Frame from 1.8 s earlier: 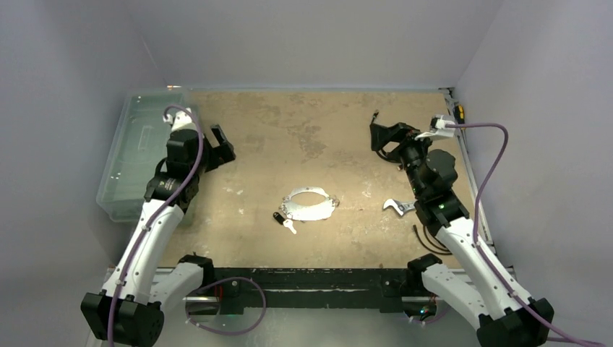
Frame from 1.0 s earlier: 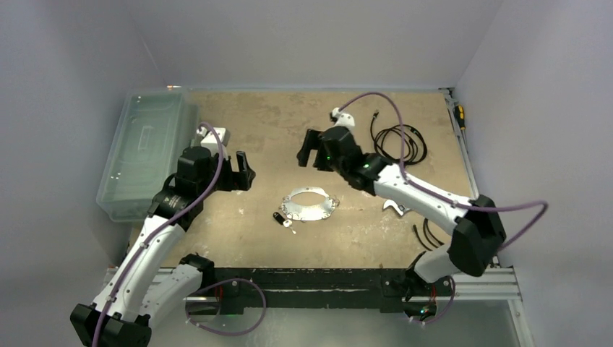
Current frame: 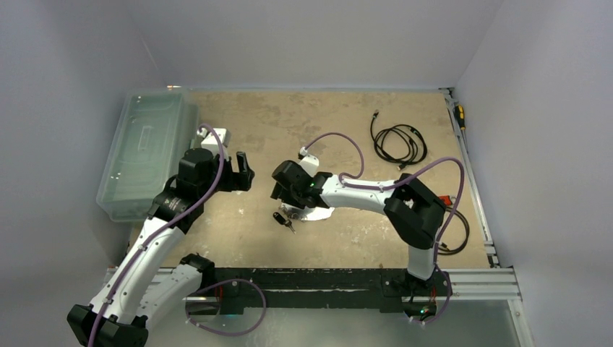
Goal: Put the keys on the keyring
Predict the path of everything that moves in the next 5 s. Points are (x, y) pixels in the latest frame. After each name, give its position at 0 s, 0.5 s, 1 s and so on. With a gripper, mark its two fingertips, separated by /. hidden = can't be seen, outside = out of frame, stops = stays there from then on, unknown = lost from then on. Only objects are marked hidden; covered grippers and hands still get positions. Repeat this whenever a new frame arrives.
metal keyring plate with small rings: (309, 204) (310, 204) (311, 204) (313, 204) (322, 204) (334, 204) (343, 205) (343, 205) (339, 206) stops
robot's right gripper: (275, 193)/(291, 199) (275, 196)/(288, 201) (280, 196)/(287, 198) (285, 195)/(289, 197) (292, 196)/(292, 196) (314, 217)/(319, 218) (316, 223)/(329, 223) (312, 216)/(330, 208) (305, 216)/(316, 201) (313, 221)/(318, 209) (319, 223)/(322, 212)

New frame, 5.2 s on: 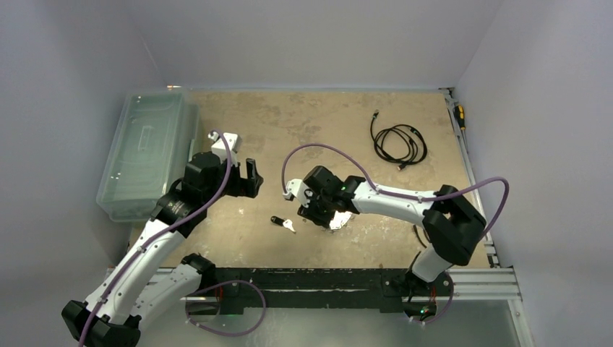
metal keyring plate with small rings: (335, 207) (335, 207) (335, 207) (329, 208) (314, 216) (305, 234) (300, 237) (297, 232) (294, 228) (302, 220) (297, 224)
robot's left gripper: (236, 173)/(262, 179) (238, 174)/(263, 180) (238, 174)/(263, 180) (244, 175)/(267, 182) (259, 174)/(274, 190) (272, 189)/(277, 211) (272, 192)/(275, 213) (282, 197)/(283, 216) (290, 204)/(291, 219) (291, 204)/(292, 220) (286, 200)/(289, 214)
robot's right gripper: (316, 223)/(320, 212) (317, 222)/(319, 214) (318, 216)/(318, 215) (314, 207)/(314, 207) (305, 213)/(305, 213) (301, 225)/(301, 225) (302, 227)/(302, 227) (295, 219)/(295, 219) (291, 216)/(291, 216) stops

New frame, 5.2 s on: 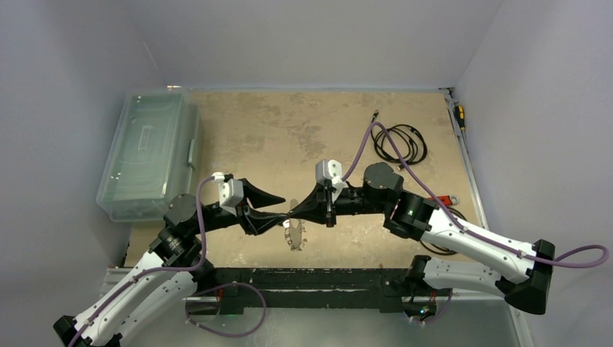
metal keyring plate with small rings: (295, 225) (310, 220) (320, 217) stops
robot's left gripper: (286, 200)/(289, 214) (270, 180)/(279, 193) (254, 173)/(266, 183) stops
robot's right gripper: (289, 214)/(289, 214) (302, 205)/(302, 205) (296, 213)/(296, 213) (292, 219)/(300, 208) (297, 217)/(302, 210) (297, 216)/(302, 209) (293, 218)/(298, 210) (294, 218)/(299, 208) (307, 218)/(313, 209) (306, 218)/(309, 204) (306, 215)/(304, 200)

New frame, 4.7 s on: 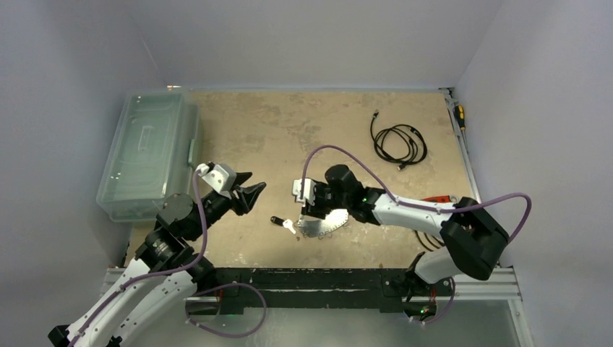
metal keyring plate with small rings: (321, 219) (321, 219) (321, 219) (321, 219) (321, 219) (321, 219) (313, 219) (299, 221) (302, 227) stops
robot's left gripper: (254, 173)/(265, 182) (252, 173)/(264, 182) (253, 173)/(264, 182) (253, 173)/(264, 182) (253, 173)/(264, 182) (253, 173)/(264, 182) (255, 175)/(267, 189) (275, 187)/(283, 208) (301, 204)/(303, 221) (302, 206)/(304, 222) (305, 209)/(306, 220)
robot's right gripper: (303, 210)/(305, 194) (308, 220)/(306, 208) (306, 224)/(303, 215) (302, 220)/(300, 215) (301, 219)/(300, 216) (300, 219)/(300, 219) (302, 206)/(302, 206) (308, 206)/(308, 206) (305, 217)/(305, 217) stops

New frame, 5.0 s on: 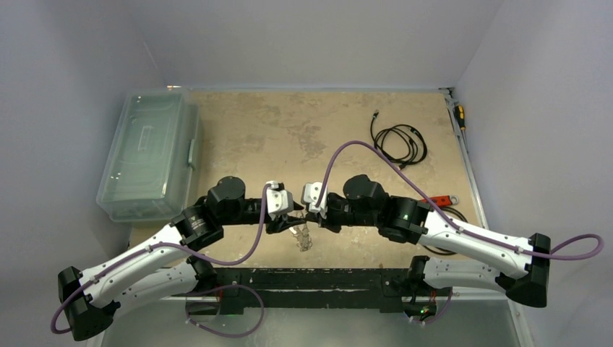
metal keyring plate with small rings: (303, 230) (303, 228) (303, 226) (303, 226) (297, 226) (290, 234) (287, 238) (289, 238) (290, 238) (273, 224) (295, 211)
robot's left gripper: (305, 209)/(306, 220) (305, 211)/(306, 218) (305, 212)/(306, 218) (302, 217)/(303, 219) (292, 214)/(292, 216) (281, 222)/(281, 224) (279, 224)/(279, 226) (278, 223)/(278, 225) (277, 222)/(277, 224) (272, 194)/(279, 231) (269, 188)/(279, 219)
robot's right gripper: (305, 217)/(305, 217) (307, 216)/(307, 216) (307, 218)/(307, 218) (302, 231)/(307, 202) (310, 230)/(320, 193) (310, 228)/(312, 206) (286, 228)/(286, 216) (282, 229)/(281, 218) (278, 224)/(278, 224) (275, 212)/(275, 212) (284, 195)/(284, 195)

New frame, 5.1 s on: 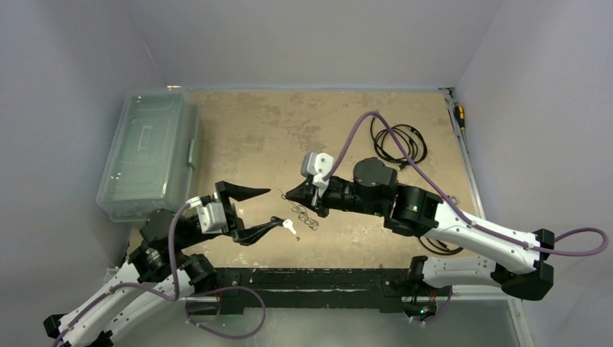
metal keyring plate with small rings: (299, 210) (298, 198) (297, 191) (302, 186) (300, 183) (301, 187) (300, 190) (297, 192) (294, 194) (288, 201) (285, 206)
robot's left gripper: (271, 190)/(281, 219) (278, 183)/(292, 214) (276, 176)/(295, 201) (283, 171)/(302, 195) (295, 174)/(311, 194) (298, 180)/(302, 184) (298, 183)/(299, 184) (296, 184)/(297, 185) (294, 186)/(295, 187) stops
robot's right gripper: (285, 195)/(285, 195) (299, 186)/(299, 186) (303, 172)/(303, 172) (305, 168)/(305, 168) (301, 166)/(301, 166) (300, 170)/(300, 170) (300, 173)/(300, 173) (297, 175)/(297, 175) (294, 177)/(294, 177) (293, 179)/(293, 179) (294, 183)/(294, 183)

